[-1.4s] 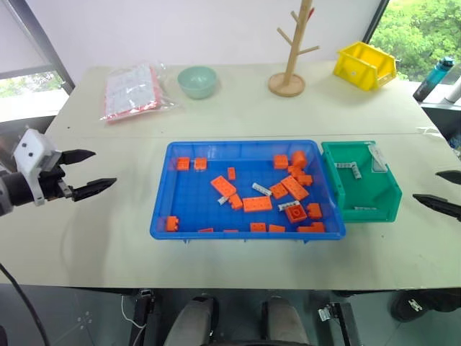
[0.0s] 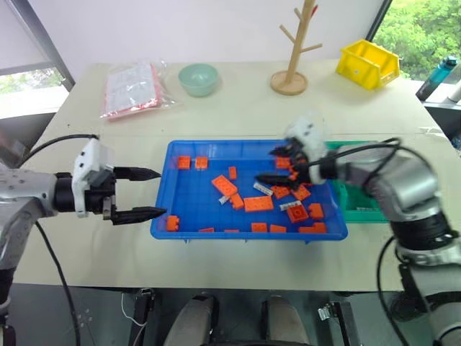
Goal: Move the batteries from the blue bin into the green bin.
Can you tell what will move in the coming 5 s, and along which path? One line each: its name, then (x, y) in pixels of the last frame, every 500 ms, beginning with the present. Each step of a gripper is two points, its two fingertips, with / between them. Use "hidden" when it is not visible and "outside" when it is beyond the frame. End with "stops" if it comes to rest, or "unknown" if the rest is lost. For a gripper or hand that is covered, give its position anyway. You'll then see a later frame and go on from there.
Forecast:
grey battery: (225, 197) (221, 197) (217, 197) (217, 197) (217, 197) (219, 196) (294, 166) (345, 171) hidden hidden hidden
grey battery: (262, 190) hidden hidden hidden hidden hidden (258, 188) (258, 188) (258, 188) (258, 186) (273, 183)
left gripper: (161, 175)/(167, 210) (170, 171)/(176, 208) (174, 167)/(181, 204) (175, 169)/(182, 206) (177, 177)/(182, 213) (180, 172)/(184, 209) (184, 169)/(189, 206) (193, 163)/(197, 198) (198, 159)/(203, 194) stops
right gripper: (269, 153)/(254, 178) (240, 167)/(227, 190) (225, 172)/(212, 194) (228, 175)/(214, 197) (218, 191)/(209, 205) (218, 193)/(212, 202) (288, 165)/(283, 171) (350, 144)/(332, 155) (303, 156)/(284, 176) (260, 174)/(252, 187) (264, 172)/(258, 181)

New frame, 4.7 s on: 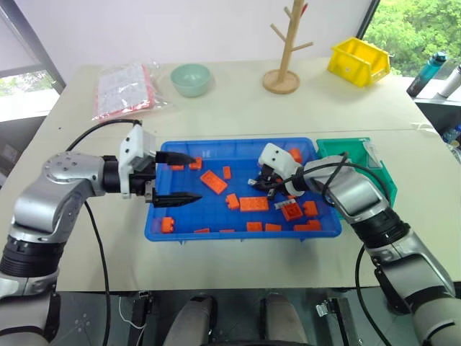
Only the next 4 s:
grey battery: (258, 185) (288, 185) (327, 190) (349, 193) (344, 194) (346, 193) (346, 193) (348, 195) (342, 198)
grey battery: (285, 204) (285, 204) (285, 204) (285, 204) (285, 204) (283, 201) (293, 186) (363, 169) (356, 193)
left gripper: (196, 161)/(202, 196) (201, 158)/(207, 193) (207, 156)/(212, 191) (209, 156)/(214, 191) (204, 157)/(209, 193) (202, 155)/(209, 191) (201, 152)/(208, 188) (191, 153)/(197, 188) (161, 139)/(169, 171)
right gripper: (256, 180)/(252, 186) (272, 167)/(265, 180) (291, 156)/(283, 176) (287, 171)/(282, 194) (279, 197)/(277, 211) (278, 199)/(276, 206) (286, 180)/(284, 187) (366, 151)/(360, 159) (418, 151)/(402, 169)

